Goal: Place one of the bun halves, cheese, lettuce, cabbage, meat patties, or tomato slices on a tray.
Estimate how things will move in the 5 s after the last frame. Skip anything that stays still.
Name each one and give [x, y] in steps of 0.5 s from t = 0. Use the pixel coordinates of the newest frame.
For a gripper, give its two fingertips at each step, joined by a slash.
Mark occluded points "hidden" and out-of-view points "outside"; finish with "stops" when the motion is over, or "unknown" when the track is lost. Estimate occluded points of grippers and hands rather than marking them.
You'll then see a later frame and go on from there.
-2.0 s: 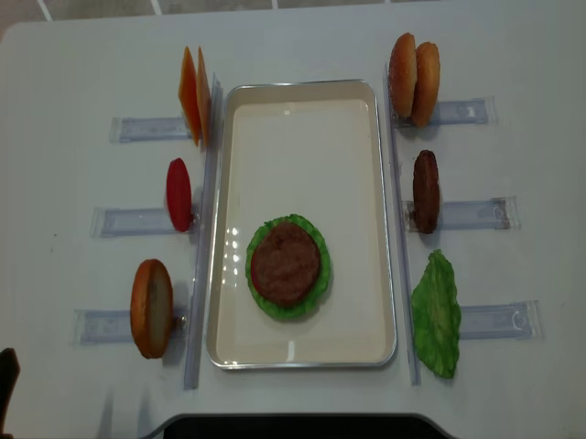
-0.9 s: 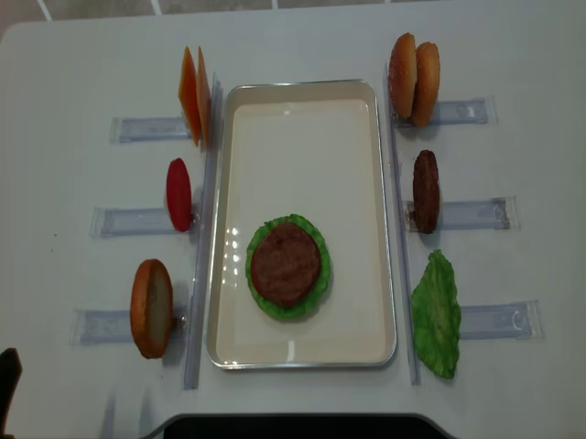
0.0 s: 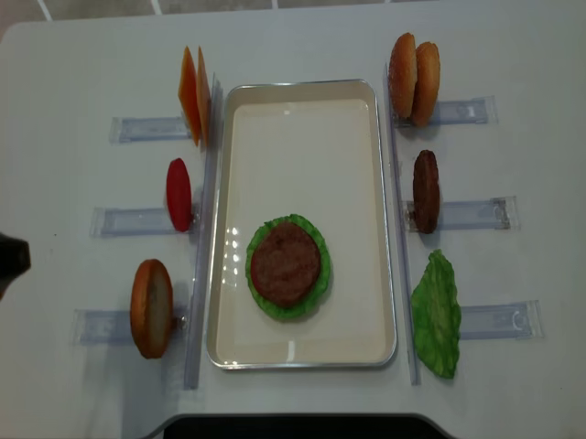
black robot gripper: [20, 245]/[29, 256] [40, 145]/[58, 150] [47, 81]/[77, 76] [59, 51]/[90, 46] [86, 45]/[116, 42] [158, 44]/[188, 44] [179, 48]/[209, 49] [188, 82]/[216, 85] [185, 89]/[213, 93] [186, 83]/[214, 87] [189, 81]/[216, 85]

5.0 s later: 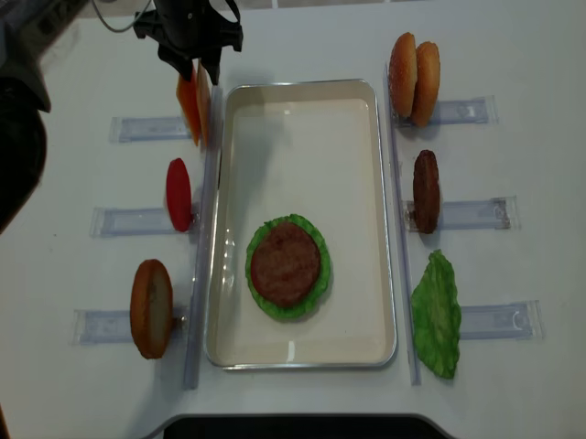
orange cheese slice: [203, 97] [203, 97] [200, 96] [208, 58] [203, 48] [185, 120] [183, 194] [238, 188] [279, 197] [275, 244] [271, 240]
black robot gripper: [189, 80]/[216, 84] [193, 91]/[213, 96] [196, 96]/[205, 98] [205, 59]/[211, 60] [199, 43]/[205, 43] [181, 114]/[188, 113] [180, 192]/[186, 189] [235, 189]/[241, 186] [274, 197]/[279, 194] [269, 243]/[275, 240] [265, 240]/[271, 237]

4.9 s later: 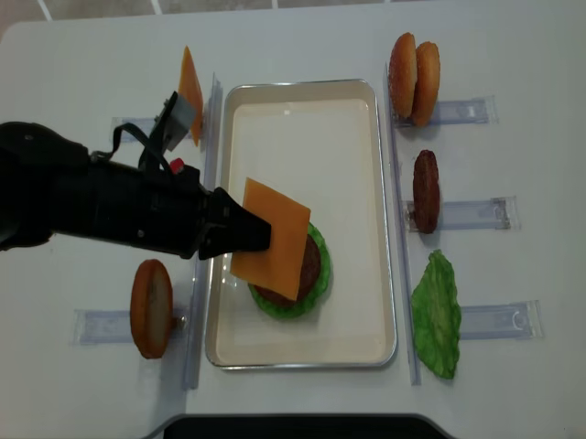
orange cheese slice: [271, 239] [270, 244] [270, 248] [271, 252] [272, 256] [270, 258] [269, 260] [271, 260] [273, 258] [275, 257] [279, 241]
black robot gripper: [266, 239]/[271, 236] [264, 245]/[270, 242] [265, 249]/[270, 246] [266, 253]/[271, 250] [266, 257]/[272, 253] [265, 259]/[271, 255] [265, 261]/[270, 258] [266, 260]/[271, 257] [267, 259]/[273, 256] [269, 258]/[275, 254] [272, 242]/[278, 239]

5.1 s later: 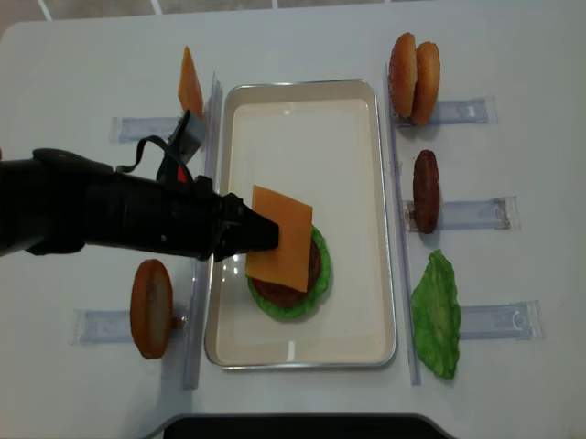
orange cheese slice: [279, 238] [283, 242] [285, 249] [285, 254] [284, 255] [282, 256] [279, 258] stops
black robot gripper: [273, 240]/[278, 236] [277, 243]/[282, 240] [279, 250]/[284, 247] [279, 254]/[285, 251] [278, 255]/[284, 250] [275, 255]/[283, 249] [265, 261]/[278, 249] [250, 260]/[267, 245] [240, 249]/[259, 238] [202, 197]/[224, 192] [123, 176]/[148, 172]

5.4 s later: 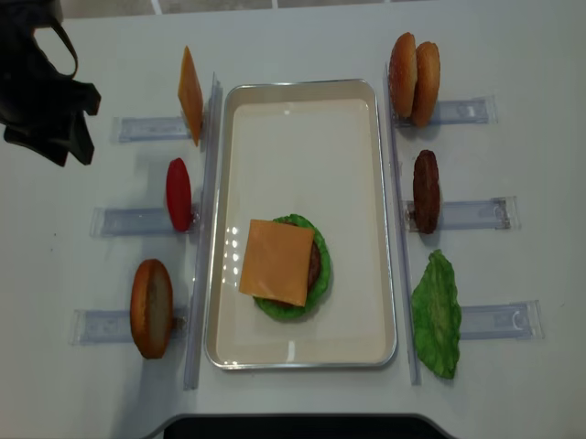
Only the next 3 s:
black robot gripper: [63, 165]/[90, 161] [27, 170]/[54, 168] [4, 261]/[23, 265] [2, 345]/[33, 347] [0, 357]/[21, 351] stops

